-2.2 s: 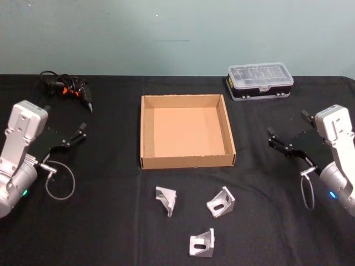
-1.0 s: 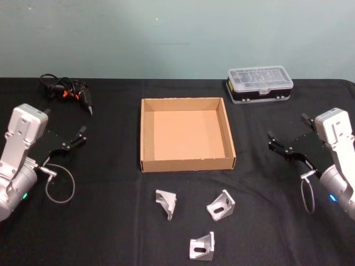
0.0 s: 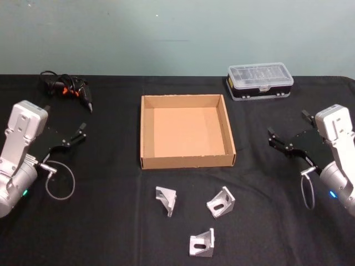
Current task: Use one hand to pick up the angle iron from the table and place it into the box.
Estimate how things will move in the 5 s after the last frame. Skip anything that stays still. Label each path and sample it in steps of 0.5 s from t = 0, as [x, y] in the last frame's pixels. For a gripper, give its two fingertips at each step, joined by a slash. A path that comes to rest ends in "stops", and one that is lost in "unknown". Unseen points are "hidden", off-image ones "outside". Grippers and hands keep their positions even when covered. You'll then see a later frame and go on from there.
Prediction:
silver angle bracket: [221, 204] [221, 204] [221, 204] [221, 204] [221, 204] [221, 204] [221, 204] [221, 204] [221, 204] [221, 205] [227, 175]
robot's right gripper: [271, 132]/[303, 115] [274, 130]/[306, 114] [269, 143]/[298, 124] [246, 169]/[273, 152] [231, 188]/[256, 170] [222, 199]/[247, 181] [216, 203]/[241, 186] [216, 204]/[239, 188] [223, 201]/[235, 194] [230, 199]/[233, 198] [235, 178]/[237, 176]

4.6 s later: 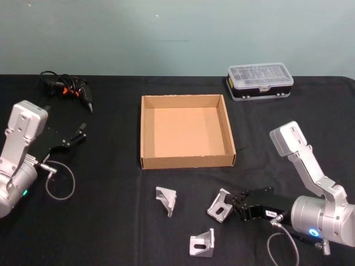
silver angle bracket: [221, 206] [229, 167] [225, 133] [214, 123] [210, 129] [210, 135] [210, 141] stops
robot's right gripper: [230, 199]/[233, 197] [237, 168]/[240, 166] [237, 119]/[240, 117] [219, 112]/[222, 110] [215, 123]/[217, 121] [215, 129]/[218, 127] [212, 130]/[217, 127] [211, 124]/[226, 113] [216, 126]/[242, 104] [235, 130]/[258, 101] [244, 162]/[260, 126]

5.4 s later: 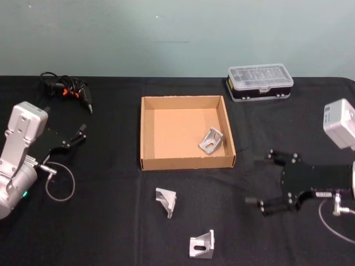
silver angle bracket: [202, 245] [202, 245] [202, 245] [202, 245] [202, 245] [202, 245] [203, 241] [203, 235] [204, 228] [207, 171] [206, 124]
robot's right gripper: [250, 201]/[257, 162] [244, 241]/[246, 200] [229, 255]/[231, 214] [220, 262]/[222, 220] [212, 265]/[215, 224] [209, 265]/[213, 225] [207, 260]/[211, 224] [207, 250]/[209, 231] [208, 235]/[212, 217] [218, 159]/[227, 146] [206, 126]/[217, 116]

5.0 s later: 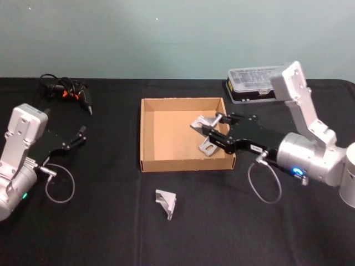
silver angle bracket: [206, 124] [191, 128] [176, 132] [176, 138] [176, 145] stops
robot's right gripper: [206, 126]/[217, 116] [183, 125]/[195, 115] [174, 136]/[185, 126] [174, 142]/[185, 133] [172, 144]/[188, 129] [174, 137]/[198, 117] [191, 133]/[216, 113] [209, 145]/[232, 121] [204, 186]/[221, 155] [190, 214]/[205, 182] [178, 220]/[193, 188]

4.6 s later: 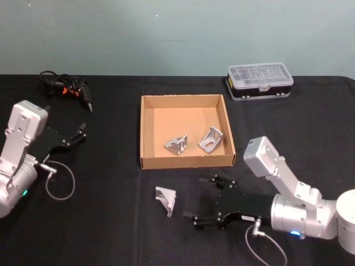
silver angle bracket: [167, 201] [167, 201] [167, 201] [167, 201] [167, 201] [167, 201] [171, 190] [187, 155] [204, 120] [203, 108] [199, 112]
robot's right gripper: [188, 217]/[202, 184] [177, 221]/[192, 189] [173, 220]/[188, 189] [166, 219]/[182, 188] [163, 217]/[178, 187] [165, 210]/[174, 194] [168, 205]/[177, 189] [184, 165]/[196, 151] [205, 125]/[218, 114] [195, 114]/[210, 104] [194, 116]/[207, 107]

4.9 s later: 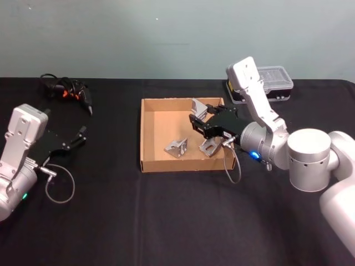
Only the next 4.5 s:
silver angle bracket: [199, 111] [197, 114] [196, 117] [194, 121] stops
robot's right gripper: [193, 115]/[207, 107] [195, 118]/[208, 109] [189, 120]/[202, 111] [185, 125]/[201, 113] [183, 120]/[207, 103] [192, 111]/[219, 92] [222, 109]/[251, 89] [240, 120]/[271, 99] [244, 124]/[275, 104] [243, 124]/[274, 104]

